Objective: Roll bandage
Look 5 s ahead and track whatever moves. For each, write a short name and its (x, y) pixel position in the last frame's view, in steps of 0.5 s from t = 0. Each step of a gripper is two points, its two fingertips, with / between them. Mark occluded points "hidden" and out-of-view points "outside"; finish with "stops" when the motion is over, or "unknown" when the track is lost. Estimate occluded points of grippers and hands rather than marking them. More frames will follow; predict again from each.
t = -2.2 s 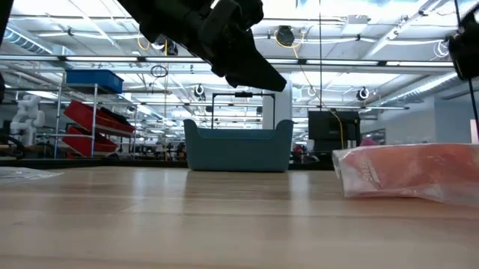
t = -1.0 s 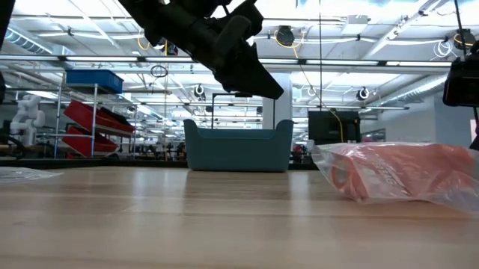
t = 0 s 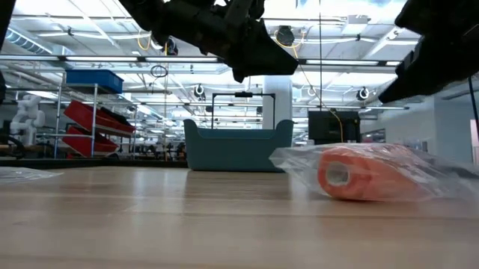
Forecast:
orange bandage roll: (368, 173) (367, 172) (366, 172) (365, 173) (361, 173) (357, 174) (325, 150) (330, 146) (334, 142) (340, 139) (319, 134)
clear zip bag: (378, 172) (376, 171) (376, 171) (376, 172) (374, 173) (365, 178) (320, 143) (323, 138) (326, 132) (329, 126) (314, 122)
robot's left gripper: (294, 71)/(296, 66) (287, 84)/(289, 79) (287, 85)/(288, 81) (290, 78)/(292, 74) (290, 78)/(292, 74) (294, 68)/(297, 63) (292, 72)/(294, 65) (291, 74)/(293, 67) (284, 87)/(286, 80) (283, 88)/(285, 83) (284, 75)/(286, 70)
robot's right gripper: (383, 99)/(383, 99) (432, 137)/(428, 150) (432, 146)/(430, 167) (438, 155)/(438, 160) (437, 166)/(435, 176) (408, 172)/(408, 172) (352, 115)/(352, 115) (348, 99)/(348, 99) (345, 86)/(345, 86) (342, 87)/(342, 87) (338, 85)/(338, 85)

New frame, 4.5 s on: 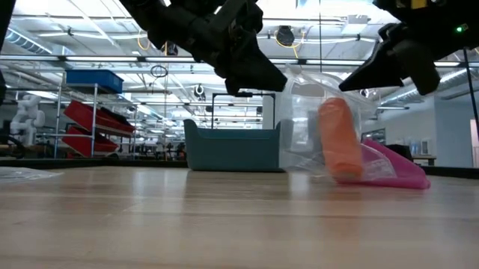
orange bandage roll: (340, 139) (319, 134) (302, 130) (301, 132) (299, 135) (299, 137) (297, 137) (291, 135) (286, 127) (285, 118) (272, 108)
clear zip bag: (329, 126) (314, 122) (301, 120) (300, 121) (299, 121) (298, 123) (297, 125) (292, 125) (289, 117) (287, 105) (276, 96)
robot's left gripper: (283, 88)/(285, 83) (284, 75)/(286, 70) (285, 74)/(286, 71) (282, 79)/(282, 79) (283, 76)/(283, 76) (283, 75)/(283, 75) (283, 77)/(283, 77) (286, 72)/(286, 72) (286, 64)/(286, 64) (279, 57)/(279, 57) (265, 52)/(265, 52)
robot's right gripper: (342, 87)/(342, 87) (338, 85)/(338, 85) (329, 80)/(329, 80) (331, 67)/(331, 68) (300, 44)/(298, 53) (280, 53)/(276, 63) (276, 65)/(276, 66) (283, 66)/(283, 66) (298, 69)/(298, 70) (311, 75)/(311, 75) (320, 81)/(320, 82)

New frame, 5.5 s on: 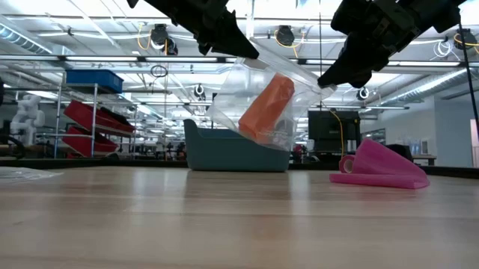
orange bandage roll: (266, 108) (250, 108) (260, 72) (264, 56) (256, 50) (243, 64) (246, 82) (256, 90) (265, 86) (259, 97) (256, 129)
clear zip bag: (268, 96) (256, 92) (262, 58) (266, 44) (259, 41) (246, 54) (248, 70) (254, 77) (260, 74) (256, 89) (253, 124)
robot's left gripper: (256, 56)/(256, 56) (249, 51)/(249, 51) (253, 19)/(253, 19) outside (252, 6)/(252, 6) (240, 18)/(240, 18) (245, 36)/(245, 36) (246, 34)/(246, 34) (227, 60)/(231, 59) (198, 91)/(203, 92) (183, 89)/(187, 88)
robot's right gripper: (326, 89)/(326, 89) (339, 39)/(335, 49) (333, 54)/(330, 66) (290, 68)/(290, 77) (281, 77)/(281, 77) (291, 67)/(291, 67) (277, 24)/(279, 28) (268, 54)/(268, 55) (266, 49)/(266, 49) (257, 60)/(257, 60) (249, 103)/(249, 103)

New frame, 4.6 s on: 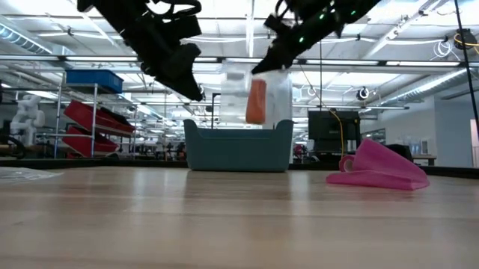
orange bandage roll: (256, 102) (256, 136) (258, 145) stops
clear zip bag: (254, 94) (252, 132) (255, 140) stops
clear zip bag: (15, 175) (15, 175) (15, 175) (15, 175) (15, 175) (15, 176) (15, 178) (12, 178) (12, 177) (14, 178) (44, 172)
robot's left gripper: (195, 97)/(200, 99) (179, 88)/(182, 86) (176, 100)/(177, 97) (163, 95)/(162, 89) (67, 121)/(64, 110) (28, 142)/(20, 134) (7, 172)/outside (6, 165)/outside (10, 167)/outside (5, 177)/outside (21, 165)/(20, 165)
robot's right gripper: (253, 72)/(253, 72) (251, 110)/(251, 110) (255, 124)/(255, 124) (252, 100)/(255, 104) (270, 62)/(268, 72) (279, 61)/(273, 76) (279, 65)/(272, 79) (274, 64)/(268, 77) (274, 62)/(268, 76) (275, 64)/(269, 78) (272, 70)/(268, 82)

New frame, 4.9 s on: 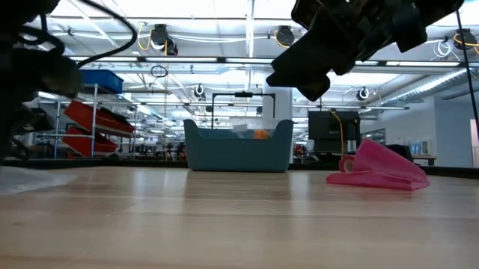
clear zip bag: (24, 179) (123, 143) (188, 138) (236, 140) (246, 140) (237, 146) (178, 155) (152, 173) stops
robot's left gripper: outside (139, 86)/(139, 86) (220, 108)/(220, 108) (252, 98)/(252, 98) (257, 98)/(257, 98) (239, 114)/(239, 114) (175, 131)/(175, 131) (147, 128)/(150, 127) (198, 95)/(202, 92) (200, 104)/(204, 102) (200, 104)/(204, 101)
robot's right gripper: (274, 67)/(268, 80) (285, 56)/(278, 72) (282, 55)/(280, 68) (267, 66)/(267, 77) (267, 98)/(268, 106) (280, 113)/(280, 113) (340, 147)/(340, 145) (364, 154)/(364, 150) (393, 155)/(395, 155) (417, 151)/(411, 159) (413, 137)/(420, 142)

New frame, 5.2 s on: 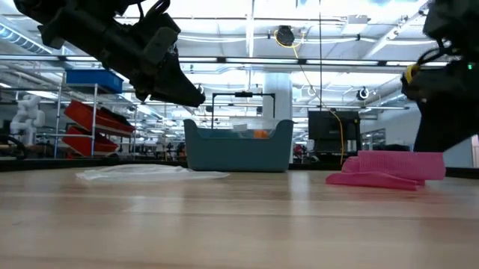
pink bandage: (386, 170) (383, 171) (376, 171) (369, 171) (366, 171) (364, 172) (362, 169) (364, 157) (356, 129) (356, 116) (356, 104)
robot's left gripper: (200, 104)/(204, 102) (201, 107)/(205, 105) (250, 114)/(254, 109) (313, 141)/(317, 135) (315, 171)/(321, 167) (313, 175)/(318, 172) (311, 173)/(316, 170) (315, 171)/(320, 167) (293, 82)/(296, 76) (287, 31)/(289, 23) (282, 40)/(283, 34)
robot's right gripper: (419, 153)/(428, 158) (396, 154)/(403, 159) (375, 161)/(381, 165) (366, 165)/(372, 169) (353, 160)/(358, 166) (348, 159)/(352, 164) (351, 155)/(352, 157) (343, 132)/(343, 132) (339, 80)/(339, 80) (341, 36)/(341, 37) (346, 25)/(346, 25)

